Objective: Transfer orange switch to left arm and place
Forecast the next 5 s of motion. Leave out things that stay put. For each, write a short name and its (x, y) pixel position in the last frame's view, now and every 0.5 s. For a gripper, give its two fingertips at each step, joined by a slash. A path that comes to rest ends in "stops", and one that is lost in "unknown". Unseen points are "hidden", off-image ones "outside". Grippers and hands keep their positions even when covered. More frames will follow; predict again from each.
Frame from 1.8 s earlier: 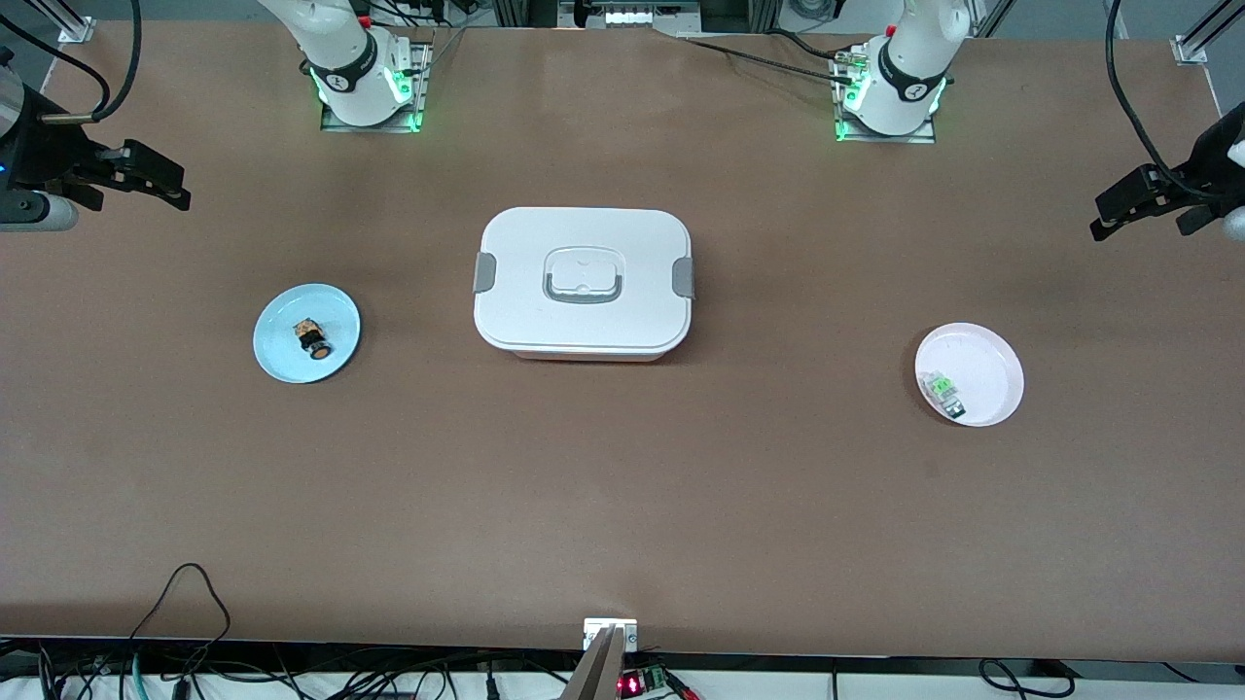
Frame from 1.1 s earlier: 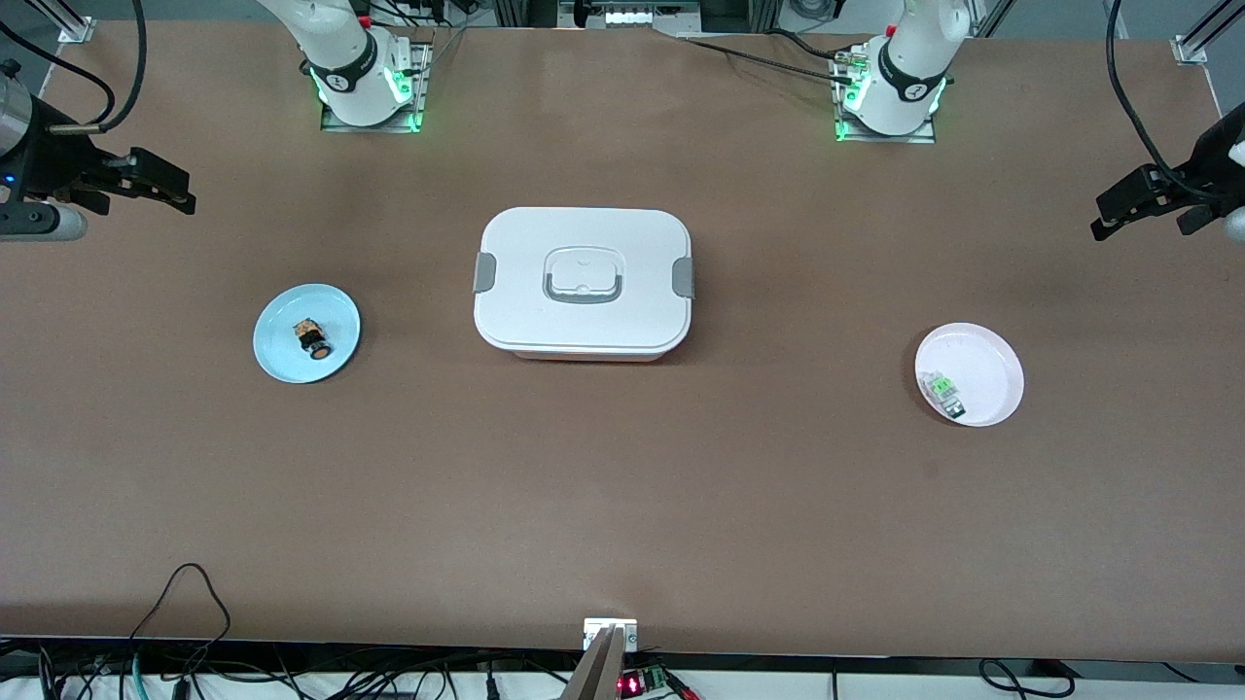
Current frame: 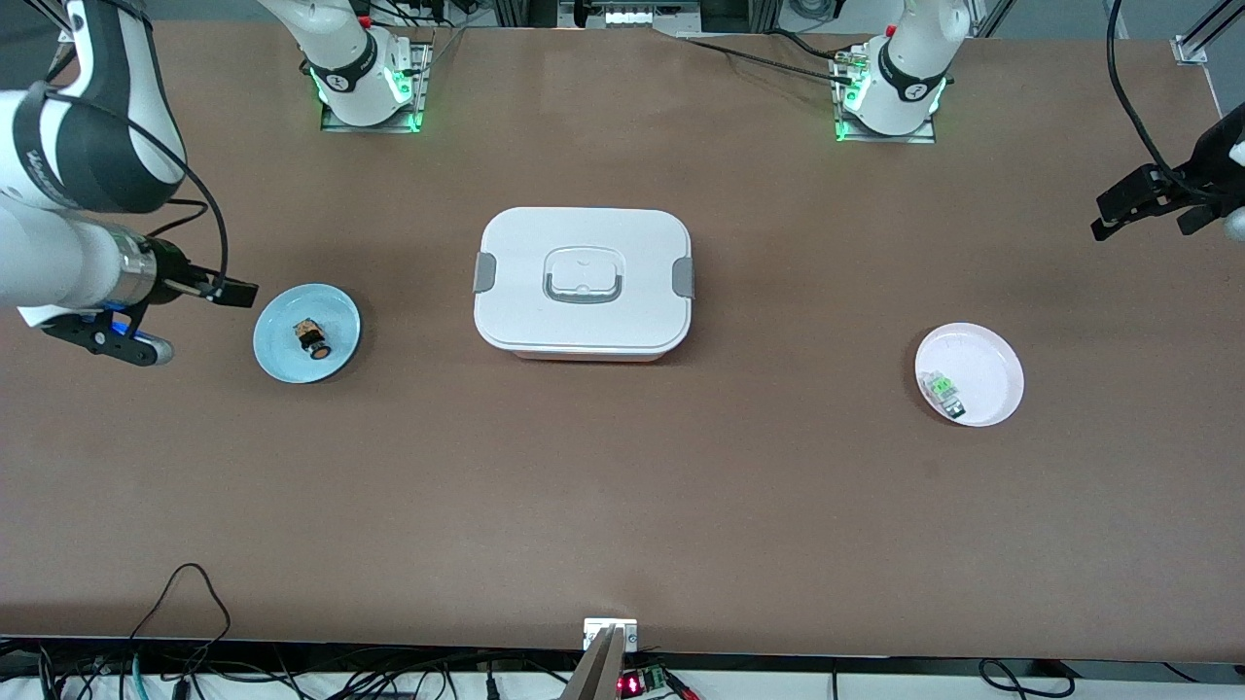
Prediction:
orange and black switch: (311, 338) (311, 338) (311, 338) (311, 338) (311, 338) (311, 338) (311, 338) (313, 338) (332, 331) (351, 325) (392, 306)
robot's left gripper: (1097, 233)/(1177, 228) (1097, 233)/(1176, 228) (1096, 235)/(1175, 230) (1095, 235)/(1174, 230) (1097, 236)/(1176, 231) (1093, 236)/(1172, 232) (1089, 235)/(1167, 230) (1086, 235)/(1165, 231) (1079, 234)/(1156, 231) (1039, 223)/(1102, 226) (952, 215)/(984, 226)
robot's right gripper: (190, 268)/(252, 292) (234, 295)/(284, 326) (236, 296)/(280, 330) (258, 306)/(297, 340) (274, 314)/(309, 346) (283, 317)/(317, 347) (292, 323)/(325, 352) (298, 328)/(323, 351) (290, 327)/(317, 352) (287, 327)/(321, 351) (355, 298)/(399, 314)

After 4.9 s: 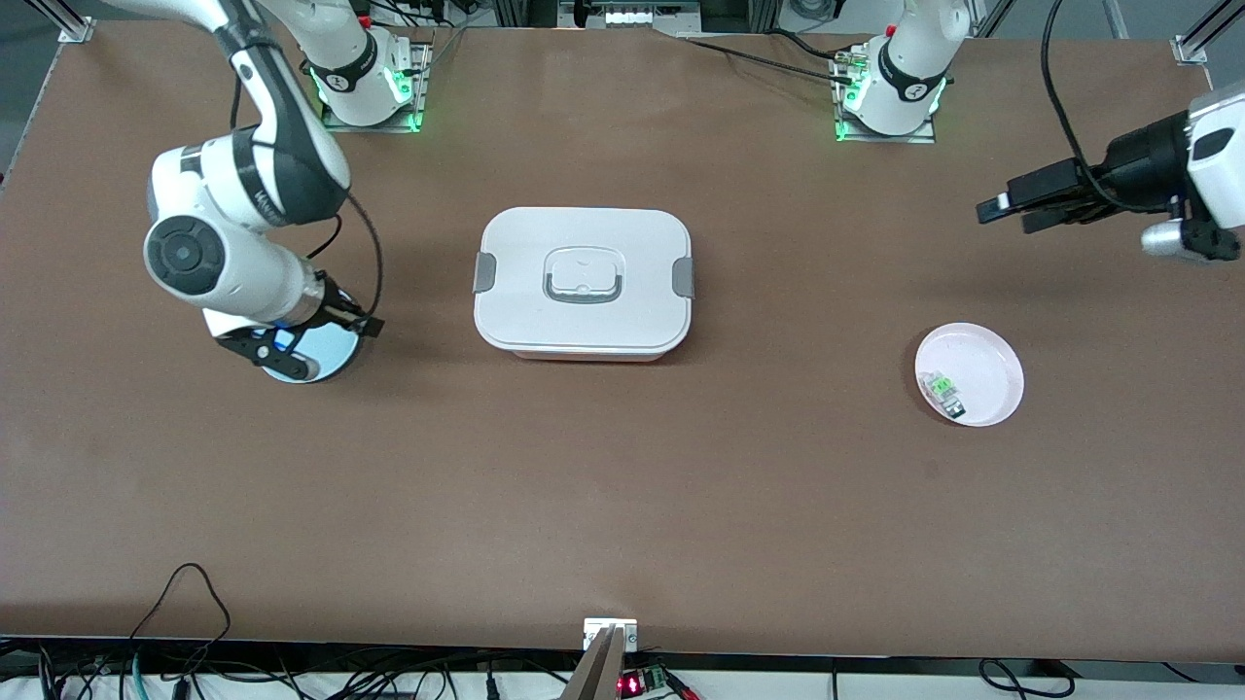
orange and black switch: (364, 321) (459, 271) (554, 221) (647, 173) (692, 178) (726, 181) stops
robot's left gripper: (978, 215)/(1019, 226) (916, 208)/(926, 219) (906, 213)/(903, 226) (857, 212)/(863, 227) (801, 185)/(815, 206) (809, 181)/(817, 199) (780, 186)/(793, 200) (743, 184)/(761, 200) (739, 171)/(771, 194) (717, 153)/(751, 178) (722, 161)/(740, 174)
robot's right gripper: (332, 305)/(373, 324) (427, 276)/(477, 280) (533, 222)/(585, 200) (630, 195)/(673, 154) (694, 202)/(734, 153) (718, 201)/(757, 149) stops

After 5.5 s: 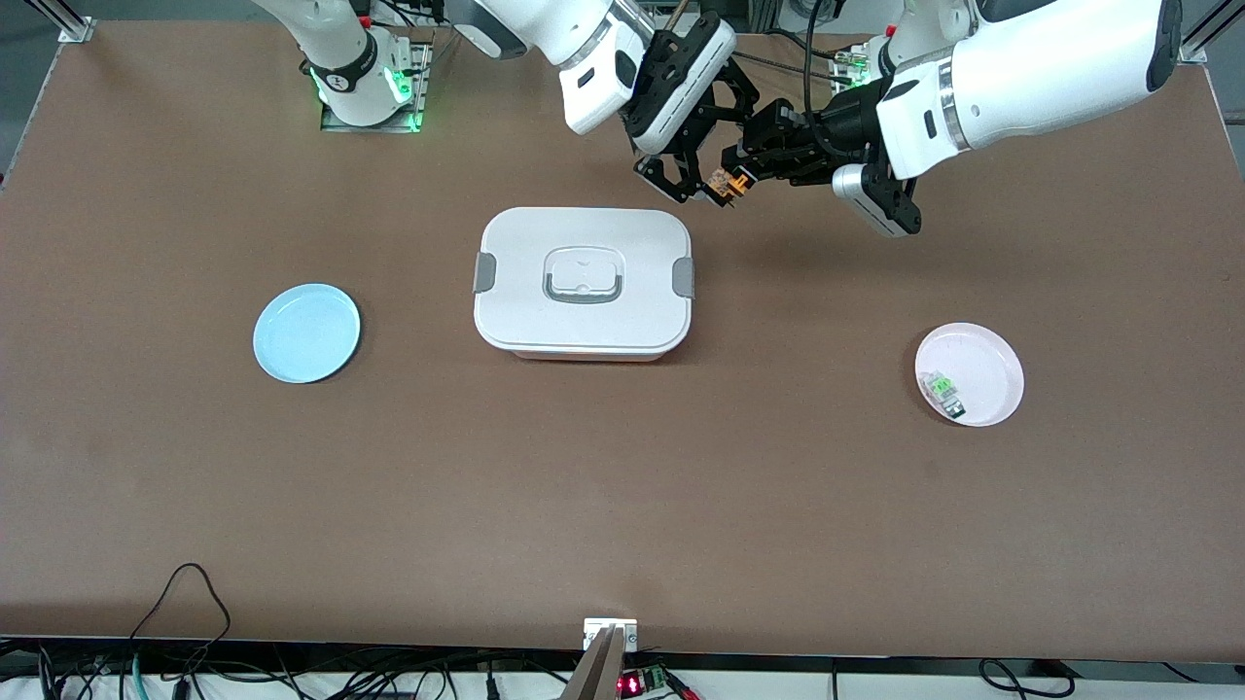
orange and black switch: (731, 183) (772, 199) (872, 235) (940, 279) (985, 346) (997, 374) (988, 386) (983, 385) (982, 377) stops
robot's left gripper: (724, 160)/(742, 174) (762, 176)/(779, 188) (867, 217)/(885, 224) (934, 270)/(956, 275) (979, 334)/(1000, 340) (988, 364)/(1009, 369) (978, 376)/(999, 380) (975, 379)/(996, 383) (975, 380)/(1024, 389) (1016, 353)/(1076, 370) (1091, 230)/(1178, 248)
robot's right gripper: (724, 201)/(762, 149) (716, 204)/(765, 137) (709, 212)/(759, 147) (610, 309)/(663, 261) (511, 344)/(563, 307) (359, 350)/(418, 325) (232, 328)/(298, 315) (150, 261)/(224, 255) (127, 228)/(203, 225) (119, 228)/(196, 227) (114, 227)/(191, 228)

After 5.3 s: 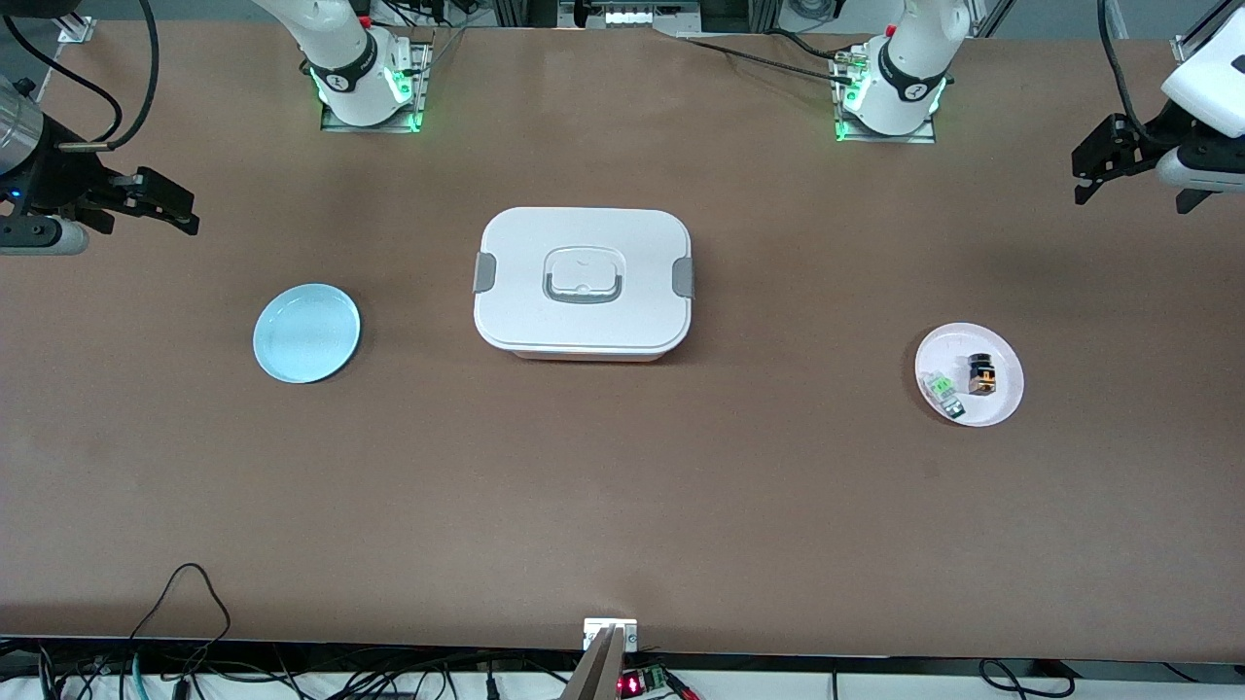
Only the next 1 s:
robot's left gripper: (1081, 198)/(1175, 208) (1068, 211)/(1156, 214) (1061, 213)/(1145, 216)

